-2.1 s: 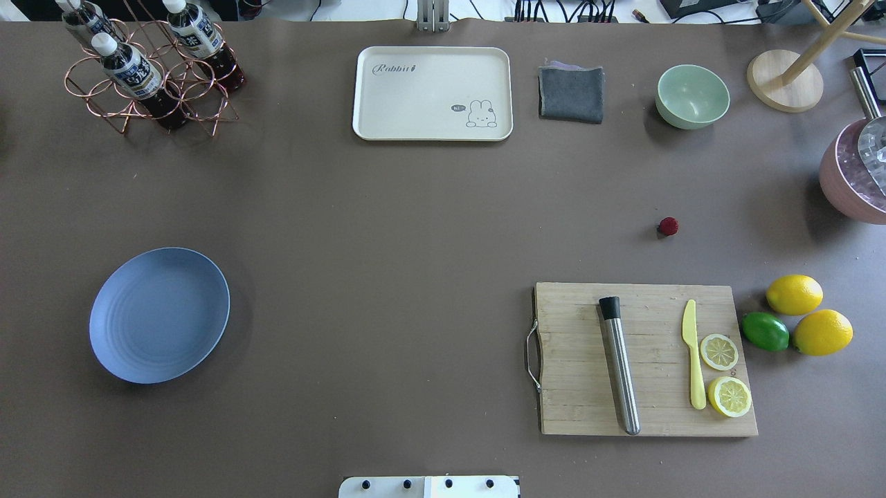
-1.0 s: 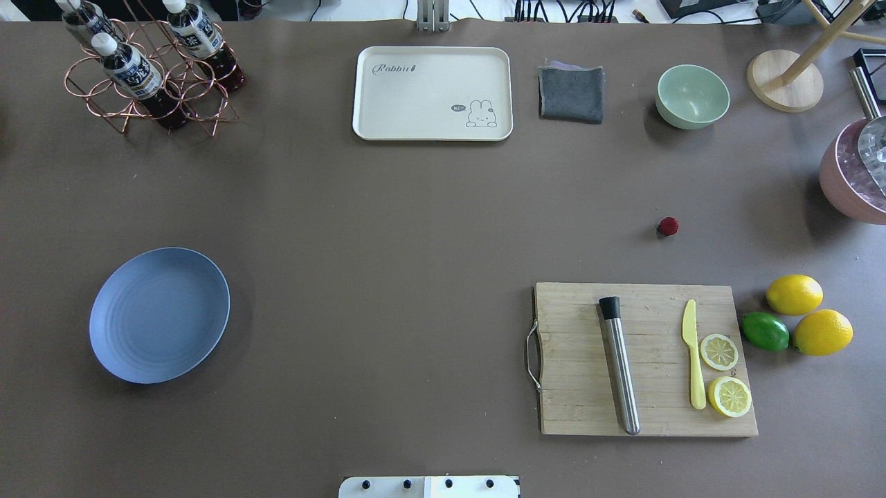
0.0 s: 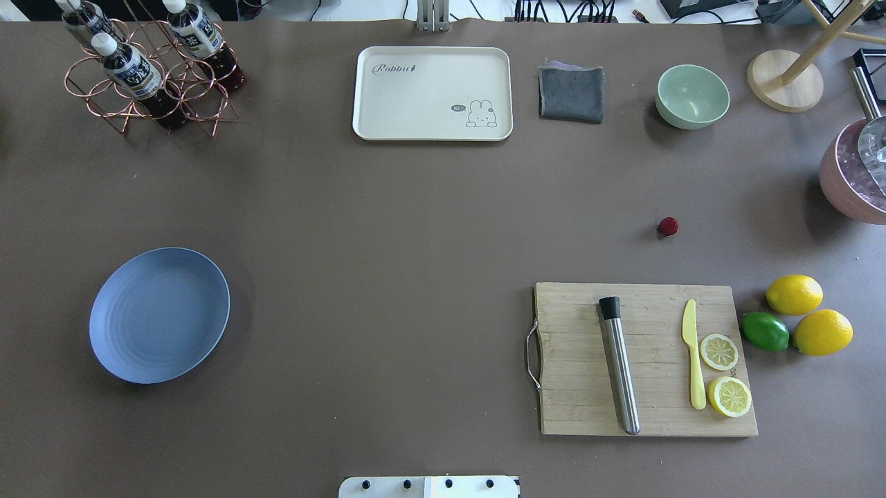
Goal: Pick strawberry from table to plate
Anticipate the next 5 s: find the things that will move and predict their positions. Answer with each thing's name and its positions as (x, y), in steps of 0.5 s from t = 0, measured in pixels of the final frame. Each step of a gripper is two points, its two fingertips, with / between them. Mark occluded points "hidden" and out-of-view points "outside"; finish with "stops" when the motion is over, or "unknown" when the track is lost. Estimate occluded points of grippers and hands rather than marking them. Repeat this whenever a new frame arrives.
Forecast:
blue plate: (159, 315) (159, 315) (159, 315) (159, 315) (159, 315) (159, 316) (160, 317) (191, 298) (236, 271) (319, 254) (407, 242)
robot's left gripper: outside outside outside (5, 249)/(45, 260) (77, 279)/(112, 288) (102, 281)/(126, 287) (105, 288)/(123, 294) (114, 290)/(116, 290) (165, 259)/(166, 259) (273, 224)/(275, 224) (357, 231)/(359, 231)

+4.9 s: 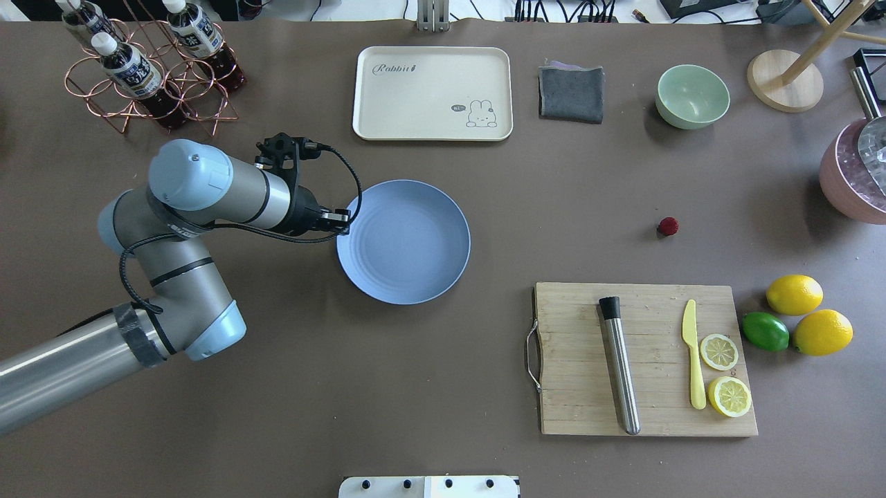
blue plate: (403, 242) (436, 243) stops
robot's left gripper: (351, 230)/(353, 230) (374, 230)/(376, 230) (358, 223)/(379, 224) (253, 181)/(298, 188) (57, 129)/(101, 147) outside outside outside outside outside outside
robot's right gripper: outside outside outside (845, 183)/outside (767, 175)/(822, 183) (707, 184)/(759, 193) (680, 200)/(730, 205) (655, 221)/(704, 221) (650, 230)/(696, 230) (646, 231)/(691, 231) (643, 227)/(675, 227)

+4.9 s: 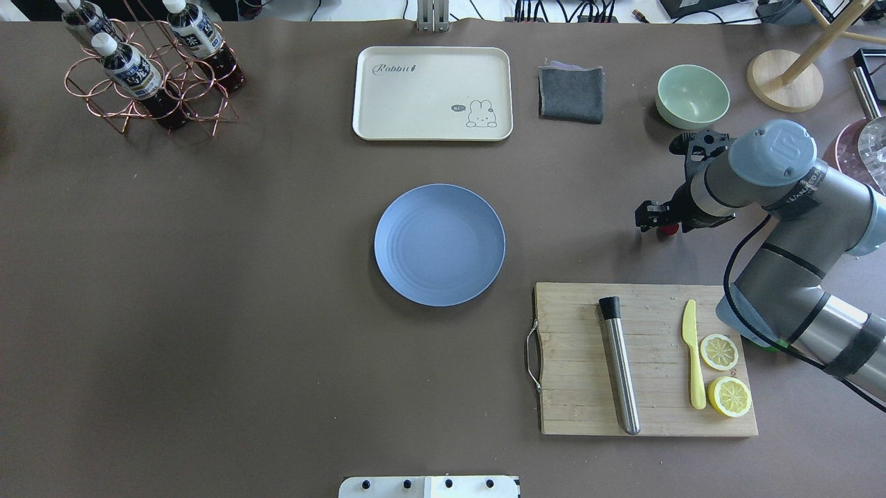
red strawberry: (669, 227) (670, 227) (632, 213) (545, 211) (483, 220) hidden hidden hidden hidden hidden (438, 246)
robot's right gripper: (641, 227)/(677, 227) (658, 229)/(675, 230) (620, 206)/(637, 210) (530, 207)/(545, 217) (448, 223)/(461, 234) (432, 240)/(446, 251) (431, 243)/(444, 253) (428, 238)/(453, 256) (433, 202)/(474, 231) (533, 166)/(582, 186) (685, 161)/(741, 166)

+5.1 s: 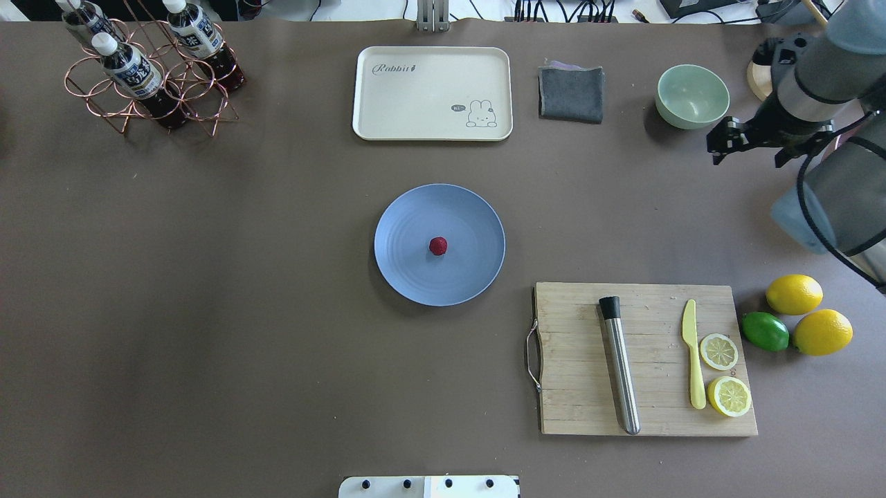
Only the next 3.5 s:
robot's right gripper: (712, 161)/(769, 164) outside outside outside outside outside stops

